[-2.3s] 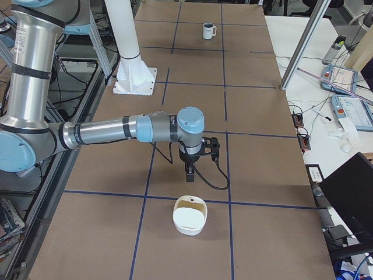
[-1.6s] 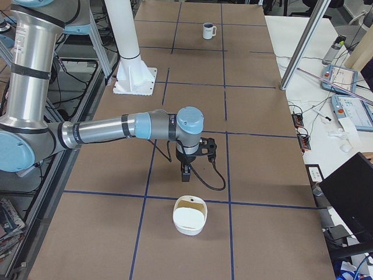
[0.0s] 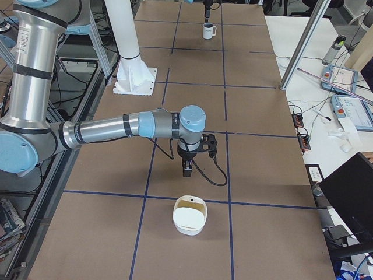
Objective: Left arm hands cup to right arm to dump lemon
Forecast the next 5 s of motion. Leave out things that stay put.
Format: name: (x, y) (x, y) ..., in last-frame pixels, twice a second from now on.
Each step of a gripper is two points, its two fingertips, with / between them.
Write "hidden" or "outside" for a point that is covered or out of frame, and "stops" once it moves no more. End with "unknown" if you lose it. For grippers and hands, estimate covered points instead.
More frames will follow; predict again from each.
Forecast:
white mug: (209, 31) (210, 33) (211, 35) (212, 38) (213, 45) (216, 54) (218, 63) (218, 67) (216, 67) (213, 66) (208, 68)
robot's left gripper: (206, 19)/(207, 24) (207, 23)/(208, 28) (209, 27)/(209, 28) (213, 35)/(214, 35) (211, 47)/(211, 48) (216, 56)/(216, 56) (220, 60)/(221, 60) (220, 60)/(220, 60) (218, 59)/(218, 59) (213, 58)/(213, 59) (207, 61)/(207, 61)
robot's right gripper: (184, 155)/(186, 174) (184, 154)/(186, 173) (185, 150)/(188, 168) (198, 127)/(202, 144) (213, 92)/(218, 107) (212, 68)/(218, 81) (204, 63)/(209, 73) (198, 67)/(203, 75) stops

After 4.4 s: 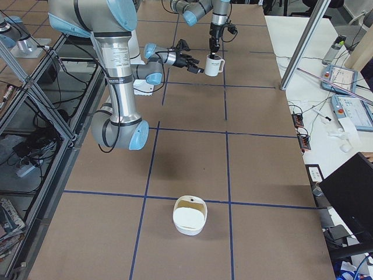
white mug: (213, 66) (209, 68) (205, 69) (201, 70) (199, 69) (198, 74) (197, 87) (196, 112) (197, 138) (195, 161) (191, 178)
yellow lemon: hidden hidden hidden hidden hidden hidden hidden (194, 124) (195, 140) (193, 162) (188, 178)
robot's left gripper: (215, 58)/(215, 58) (208, 61)/(208, 61) (205, 62)/(206, 62) (202, 62)/(202, 62) (199, 61)/(199, 61) (198, 57)/(199, 58) (204, 44)/(207, 47) stops
robot's right gripper: (199, 63)/(204, 71) (199, 65)/(204, 73) (197, 66)/(202, 73) (197, 67)/(202, 73) (197, 69)/(202, 74) (197, 72)/(202, 77) (197, 85)/(200, 95) (199, 110)/(201, 123) (196, 132)/(198, 147) (198, 155)/(200, 172) (193, 168)/(192, 187)

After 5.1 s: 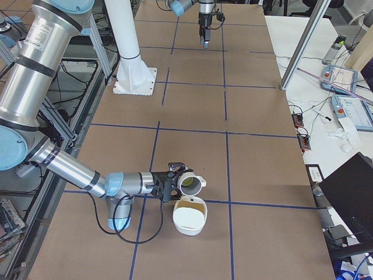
white mug: (189, 183) (192, 185) (195, 188) (201, 183) (210, 176) (218, 168) (232, 150) (239, 126) (235, 105) (228, 83) (219, 71)
robot's right gripper: (193, 171)/(191, 189) (199, 173)/(193, 187) (204, 182)/(197, 186) (203, 186)/(196, 183) (203, 184)/(196, 179) (222, 171)/(214, 169) (245, 145)/(235, 149) (247, 118)/(241, 132) (237, 98)/(238, 113) (228, 78)/(229, 91) (218, 70)/(220, 79)

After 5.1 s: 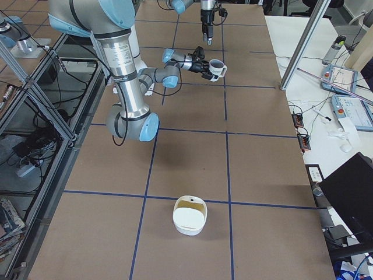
white mug: (216, 69) (212, 66) (208, 63) (208, 63) (208, 63) (209, 62) (212, 53) (214, 44) (209, 36) (205, 29) (203, 27)
robot's left gripper: (208, 42)/(212, 45) (211, 47)/(216, 51) (208, 49)/(214, 54) (208, 52)/(211, 55) (209, 54)/(209, 55) (209, 53)/(209, 53) (216, 44)/(216, 44) (214, 36)/(214, 36) (211, 29)/(211, 29) (207, 21)/(207, 22) (203, 20)/(203, 20)
robot's right gripper: (216, 70)/(218, 78) (211, 65)/(213, 71) (209, 64)/(211, 69) (209, 63)/(211, 69) (209, 64)/(211, 69) (206, 67)/(208, 72) (204, 74)/(206, 79) (208, 81)/(210, 87) (218, 84)/(221, 92) (229, 93)/(232, 103) (233, 107)/(235, 121)

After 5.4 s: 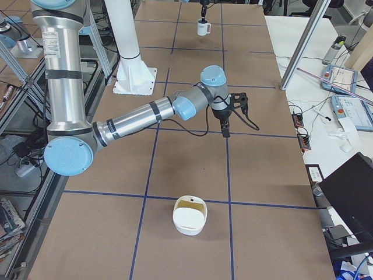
robot's left gripper: (204, 23)/(204, 23) (205, 25)/(205, 25) (205, 24)/(205, 26) (211, 11)/(210, 15) (212, 3)/(210, 7) outside/(207, 1) outside/(204, 0) stops
robot's right gripper: (227, 120)/(228, 136) (214, 130)/(215, 148) (212, 131)/(213, 149) (207, 136)/(208, 154) (188, 146)/(187, 165) (181, 161)/(181, 180) (181, 167)/(180, 187) (185, 164)/(183, 184) (182, 161)/(183, 180) (178, 161)/(180, 181) (177, 165)/(179, 185)

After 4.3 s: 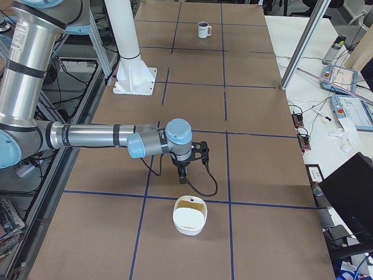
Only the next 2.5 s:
robot's right gripper: (179, 159)/(181, 178) (177, 163)/(179, 183) (177, 165)/(179, 185) (177, 166)/(179, 186) stops

